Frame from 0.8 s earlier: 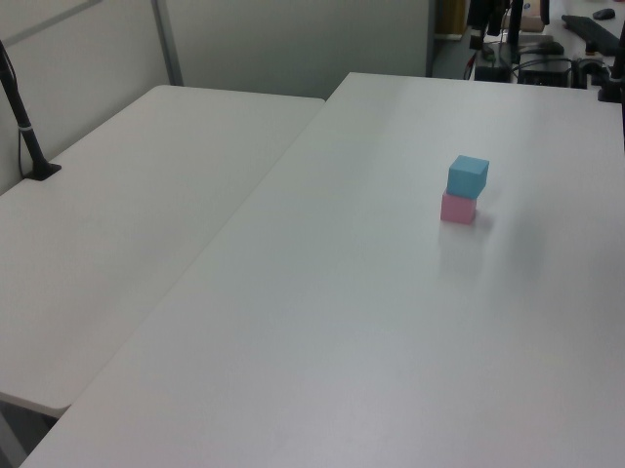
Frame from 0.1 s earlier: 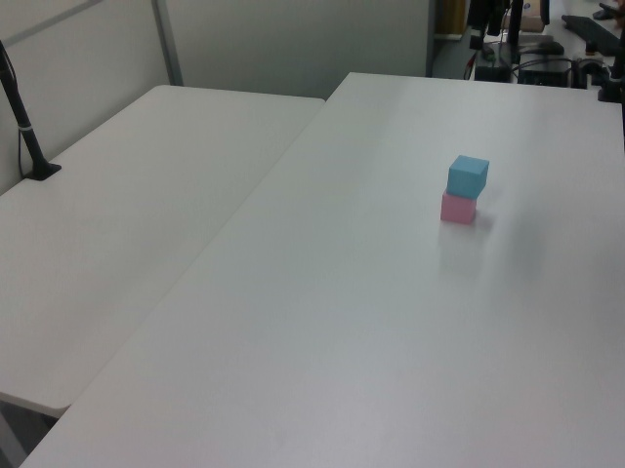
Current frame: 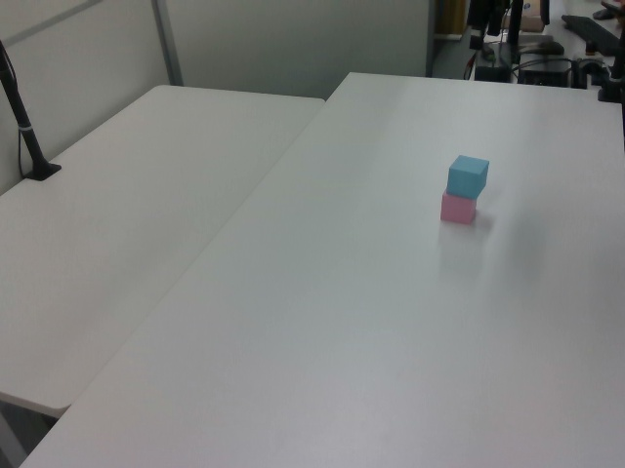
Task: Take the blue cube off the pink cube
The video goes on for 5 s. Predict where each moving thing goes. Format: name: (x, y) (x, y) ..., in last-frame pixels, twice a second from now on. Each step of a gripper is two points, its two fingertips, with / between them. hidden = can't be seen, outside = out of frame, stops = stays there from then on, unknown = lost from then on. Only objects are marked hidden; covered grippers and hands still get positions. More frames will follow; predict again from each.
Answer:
blue cube: (468, 177) (468, 177) (468, 177) (468, 177) (468, 177) (468, 177) (468, 178) (466, 164) (446, 143) (431, 143) (432, 157)
gripper: (494, 38)/(478, 51) (494, 38)/(478, 51) (494, 38)/(478, 51) (492, 38)/(480, 53) (480, 103)/(468, 121) (485, 142)/(472, 161) (478, 164)/(464, 184) (473, 170)/(464, 182) (456, 124)/(449, 134) (435, 142)/(431, 152) (437, 148)/(432, 163)

